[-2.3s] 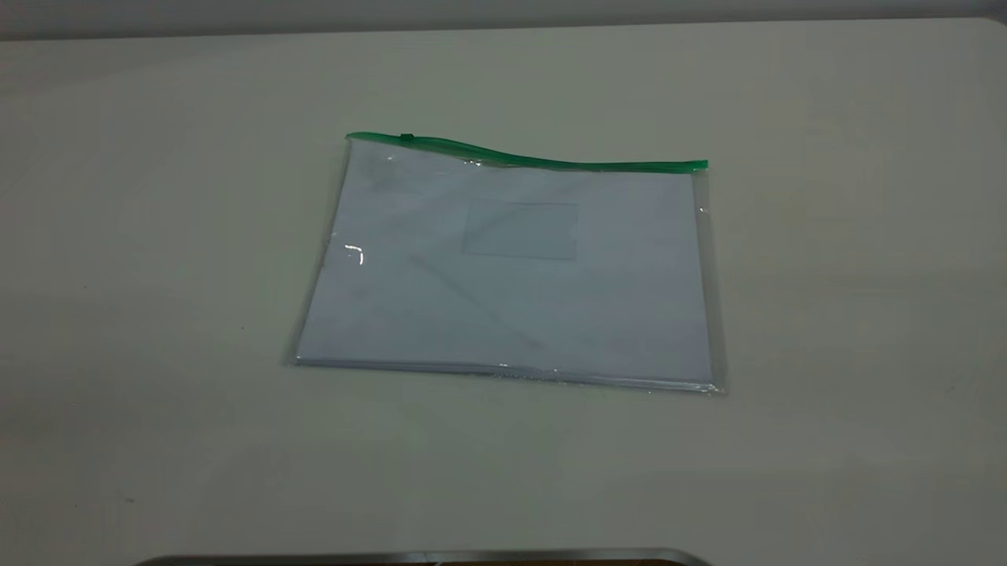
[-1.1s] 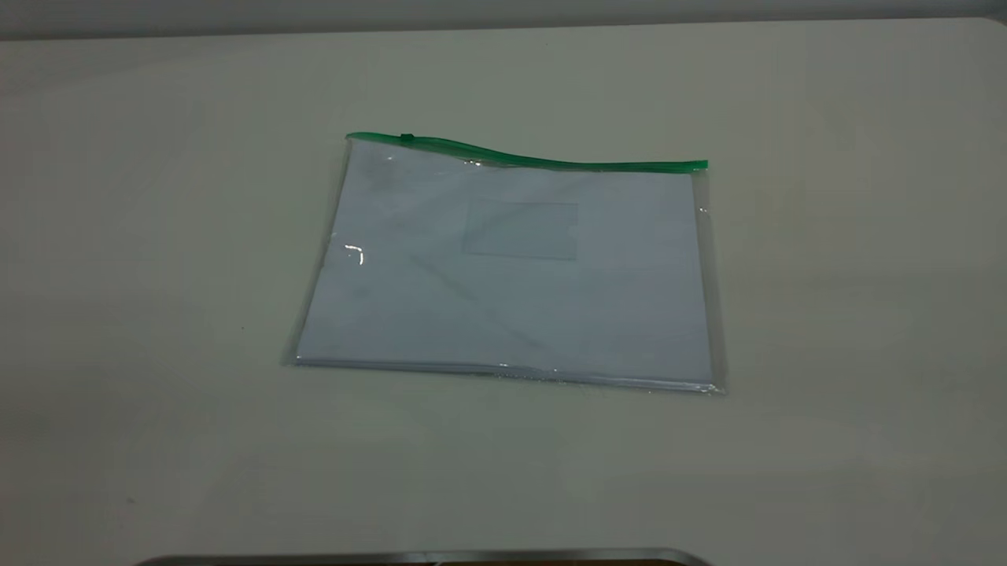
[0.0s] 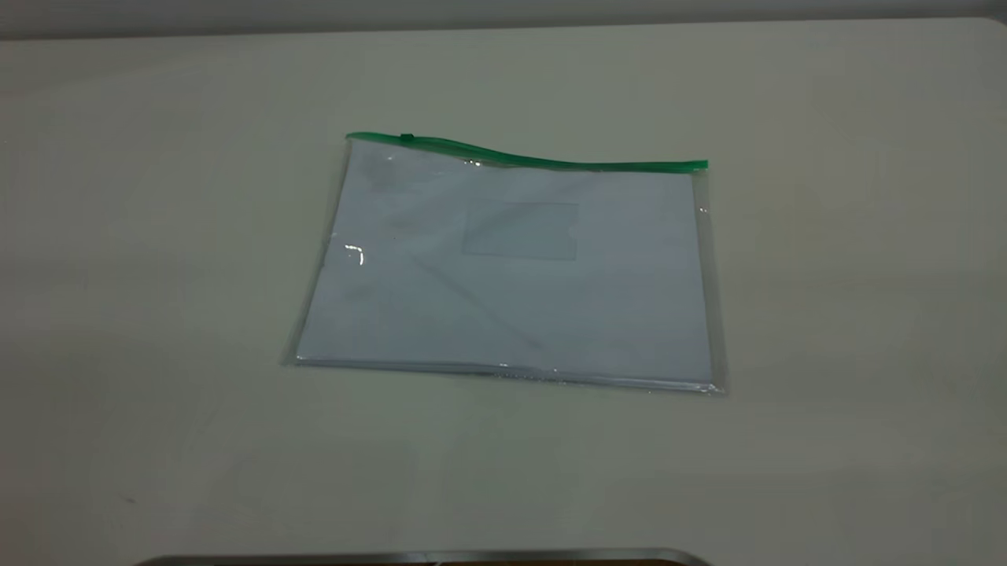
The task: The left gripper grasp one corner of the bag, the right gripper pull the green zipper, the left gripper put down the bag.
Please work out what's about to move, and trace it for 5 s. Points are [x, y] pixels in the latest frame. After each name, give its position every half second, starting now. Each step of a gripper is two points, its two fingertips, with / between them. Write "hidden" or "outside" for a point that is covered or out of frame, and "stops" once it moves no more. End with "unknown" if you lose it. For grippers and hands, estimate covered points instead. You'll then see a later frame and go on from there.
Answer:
clear document bag with green zipper: [514, 266] [514, 266] [514, 266] [514, 266] [514, 266] [514, 266] [525, 271] [539, 277] [544, 279] [547, 278] [540, 288]
robot's left gripper: outside outside outside [133, 38]/[194, 18] [254, 102]/[299, 84] [311, 135]/[349, 125] [355, 179]/[393, 171] [378, 183]/[416, 173] [394, 183]/[433, 172] [425, 183]/[433, 181] [426, 168]/[428, 171]

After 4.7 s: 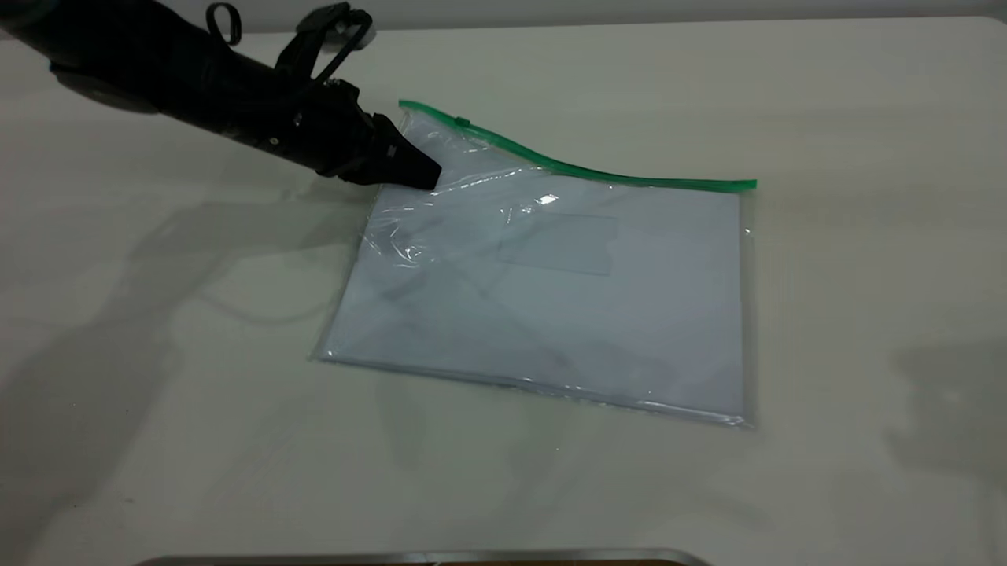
clear document bag with green zipper: [549, 278] [533, 295] [517, 311] [501, 328] [524, 338] [524, 338] [524, 338] [525, 339] [529, 337] [532, 333] [526, 313]
robot's left gripper: [430, 177]/[433, 178] [429, 162]/[429, 166] [408, 146]/[407, 150] [454, 157]/[451, 161] [496, 166]/[493, 170] [496, 166]/[493, 170] [496, 166]/[493, 170] [496, 166]/[494, 170] [505, 159]/[504, 163] [517, 155]/[516, 158] [510, 133]/[510, 136]
robot's right gripper: outside [920, 60]/[986, 47] [630, 109]/[670, 83] [535, 144]/[568, 119] [509, 136]/[541, 115] [525, 152]/[558, 132] [533, 144]/[552, 134] [540, 141]/[544, 138] [548, 150]/[550, 148] [584, 174]/[586, 172] [600, 174]/[603, 172]

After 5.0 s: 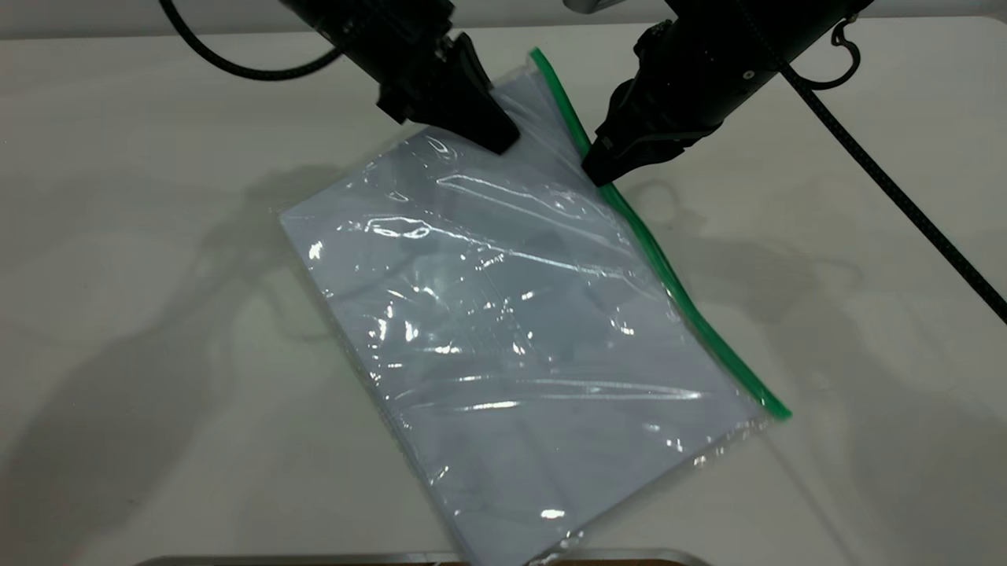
clear document bag with green zipper: [527, 314] [517, 292] [551, 256] [552, 248] [546, 247] [535, 259] [526, 283] stops
robot's left gripper: [514, 137]/[513, 140] [480, 114]/[480, 116] [464, 97]/[464, 100] [457, 96]/[457, 98] [430, 96]/[429, 98] [419, 113]/[419, 120] [383, 63]/[404, 81] outside outside outside outside
robot's right gripper: [599, 174]/[601, 173] [610, 169]/[612, 167] [674, 159]/[677, 158] [755, 185]/[757, 185] [804, 209]/[806, 209] [811, 209]/[831, 202] [777, 128]/[814, 122] outside outside outside outside

